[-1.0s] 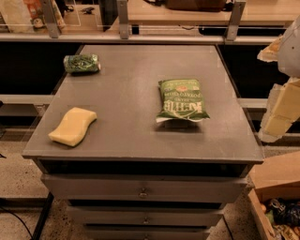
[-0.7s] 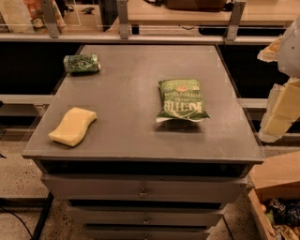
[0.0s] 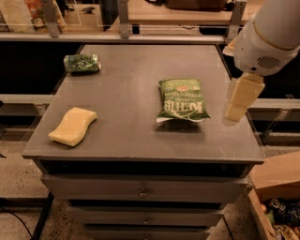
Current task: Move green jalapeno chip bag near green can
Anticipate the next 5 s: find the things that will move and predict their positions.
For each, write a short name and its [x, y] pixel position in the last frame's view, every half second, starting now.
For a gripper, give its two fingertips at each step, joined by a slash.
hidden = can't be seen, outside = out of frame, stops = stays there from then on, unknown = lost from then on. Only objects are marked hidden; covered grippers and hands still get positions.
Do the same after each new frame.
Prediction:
green jalapeno chip bag: [182, 100] [181, 99] [180, 98] [179, 97] [178, 96] [178, 94] [178, 93] [165, 88] [149, 83] [141, 78] [135, 75]
robot gripper: [229, 123]/[224, 52] [212, 123]/[208, 62] [196, 122]/[193, 71] [185, 120]/[182, 79] [183, 115]/[182, 84] [182, 110]/[182, 90] [182, 106]/[182, 95] [170, 99]/[170, 90] [154, 91]/[155, 84] [145, 85]/[146, 78] [139, 81]/[140, 75]

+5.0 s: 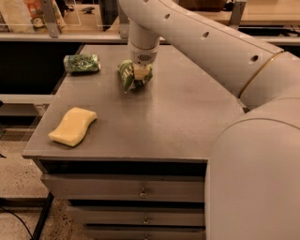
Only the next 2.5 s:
green jalapeno chip bag: [135, 75] [129, 74] [124, 73] [121, 73] [120, 75] [120, 76]
robot gripper: [139, 81]/[140, 75] [135, 80]/[135, 74] [130, 79]/[130, 73] [126, 79]/[127, 73] [125, 83]/[126, 71] [125, 87]/[126, 68]

